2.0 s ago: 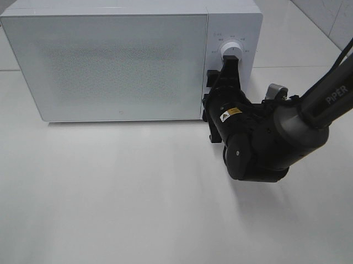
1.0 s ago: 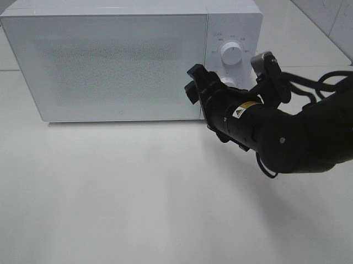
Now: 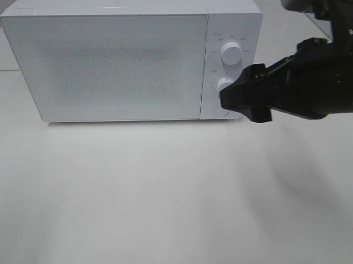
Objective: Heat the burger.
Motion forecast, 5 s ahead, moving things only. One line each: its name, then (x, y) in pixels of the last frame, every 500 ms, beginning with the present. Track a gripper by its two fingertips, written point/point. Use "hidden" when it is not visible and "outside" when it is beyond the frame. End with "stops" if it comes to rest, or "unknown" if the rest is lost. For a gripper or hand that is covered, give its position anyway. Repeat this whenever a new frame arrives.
right gripper: (258, 68)/(259, 118) outside outside outside outside outside outside outside outside (286, 97)/(278, 125) (246, 105)/(240, 135)

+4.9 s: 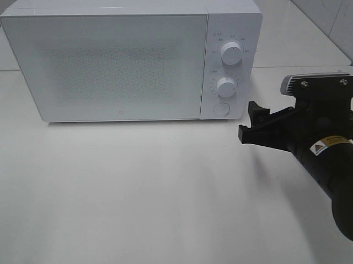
white microwave door: (113, 68) (113, 68) (113, 68) (113, 68) (113, 68) (113, 68) (113, 68) (113, 68) (107, 79) (83, 107) (61, 121)
right gripper: (252, 104)/(245, 135) (224, 109)/(217, 135) (236, 120)/(243, 146) (233, 128)/(237, 152) (228, 119)/(230, 135) (224, 110)/(224, 117) (221, 107)/(221, 112) (220, 106)/(220, 112) (219, 106)/(219, 112) (219, 107)/(219, 112) (218, 113)/(218, 120)

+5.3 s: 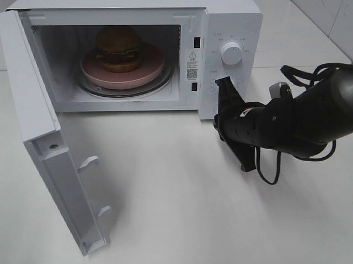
right gripper: (217, 117)/(218, 124) (212, 139)/(213, 146) (215, 144)/(217, 151) (215, 125)/(217, 130) (196, 112)/(197, 117) (178, 103)/(179, 108) (160, 96)/(161, 102) (145, 92)/(146, 101) (138, 89)/(138, 104) (134, 86)/(134, 106) (134, 85)/(133, 104)

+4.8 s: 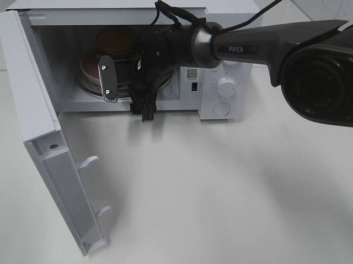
pink plate: (122, 67) (127, 69) (133, 71) (135, 79) (126, 78) (143, 98) (171, 117) (195, 138) (256, 142) (325, 148) (348, 128)
burger: (119, 49) (124, 51) (130, 53) (130, 58) (123, 57) (139, 75) (168, 91) (191, 109) (252, 109) (323, 118) hidden
right gripper: (132, 84)/(132, 107) (136, 86)/(135, 98) (142, 88)/(141, 96) (148, 95)/(147, 103) (152, 92)/(151, 101) (175, 111)/(174, 120) (210, 132)/(207, 142) (243, 160)/(234, 172) (304, 169)/(293, 180) outside outside

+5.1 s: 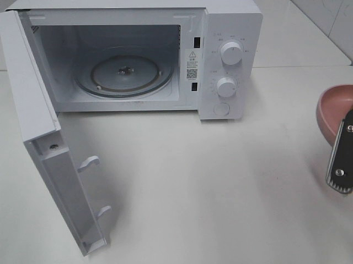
pink plate: (352, 124) (352, 148) hidden hidden hidden (352, 190) stops
right gripper: outside outside outside outside (347, 200)/(340, 214) (337, 191)/(328, 205) outside outside outside outside outside

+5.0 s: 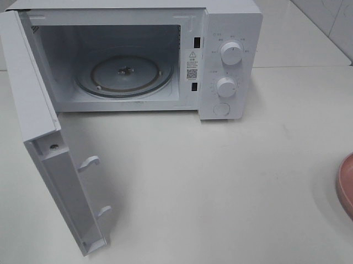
white microwave door: (47, 129) (47, 129) (47, 129) (47, 129) (47, 129) (50, 128) (71, 115) (101, 90) (111, 76) (113, 69) (113, 68)
left gripper: outside outside outside outside outside outside (37, 84)/(39, 91) (82, 71)/(85, 78) (128, 61)/(131, 68) (173, 56)/(175, 61) (173, 57)/(176, 62)

